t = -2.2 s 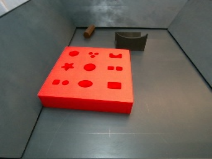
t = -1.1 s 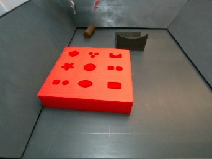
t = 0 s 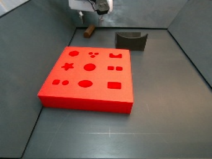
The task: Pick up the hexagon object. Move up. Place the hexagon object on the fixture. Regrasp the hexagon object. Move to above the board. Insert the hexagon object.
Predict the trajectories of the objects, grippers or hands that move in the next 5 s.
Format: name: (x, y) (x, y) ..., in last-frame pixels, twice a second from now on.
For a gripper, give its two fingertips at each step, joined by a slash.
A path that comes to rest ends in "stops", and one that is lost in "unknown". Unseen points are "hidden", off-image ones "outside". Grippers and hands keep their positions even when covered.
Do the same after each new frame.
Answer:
brown hexagonal peg: (89, 31) (89, 31) (92, 32) (91, 32) (91, 32) (91, 26) (91, 16) (91, 5) hidden hidden hidden
gripper: (100, 26)/(85, 24) (103, 29)/(89, 27) (99, 32)/(93, 31) (99, 32)/(93, 31) (99, 33)/(92, 32) (99, 25)/(92, 24) (99, 18)/(92, 17) (99, 7)/(92, 7) outside outside outside

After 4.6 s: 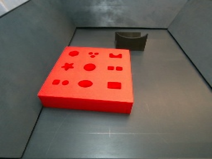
brown hexagonal peg: hidden hidden (125, 0) (128, 0) (132, 0) (132, 8) (131, 23) (131, 33) (130, 37) stops
gripper: outside outside outside (134, 2)/(124, 2) (138, 2)/(128, 2) (136, 16)/(126, 16) (134, 31)/(126, 31) (134, 41)/(126, 41) (141, 35)/(123, 34) (144, 21)/(124, 20) (148, 10)/(126, 8)

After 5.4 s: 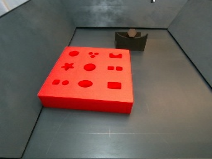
brown hexagonal peg: (130, 37) (130, 37) (130, 37) (130, 37) (130, 37) (130, 37) (130, 37) hidden hidden (133, 30) (138, 17)
gripper: (152, 2)/outside (151, 2)/outside (150, 1)/outside outside outside (145, 2)/(123, 1) (142, 19)/(121, 19) (140, 31)/(121, 32) (140, 35)/(121, 35) (136, 33)/(127, 33) (143, 18)/(133, 18)

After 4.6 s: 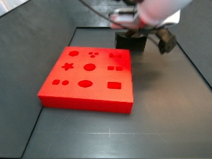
brown hexagonal peg: (133, 30) (139, 14) hidden hidden hidden hidden hidden hidden (98, 0) (90, 3) (78, 9)
gripper: (137, 31)/(129, 31) (144, 14)/(135, 14) outside outside outside outside outside outside outside outside (83, 2)/(70, 2)

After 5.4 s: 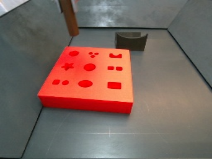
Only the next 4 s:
brown hexagonal peg: (69, 15) (66, 16) (63, 18) (66, 28) (67, 33) (67, 37) (67, 40) (69, 44) (73, 50)
red board with shaped holes: (90, 79) (90, 79) (90, 79) (90, 79) (90, 79) (90, 80) (89, 80) (90, 81) (91, 84)
gripper: (77, 11)/(65, 11) (73, 11)/(60, 13) (72, 13)/(59, 14) (72, 24)/(61, 26) (80, 33)/(69, 35) (78, 34)/(67, 36) (73, 35)/(62, 39) (75, 38)/(64, 42) (79, 44)/(68, 47)

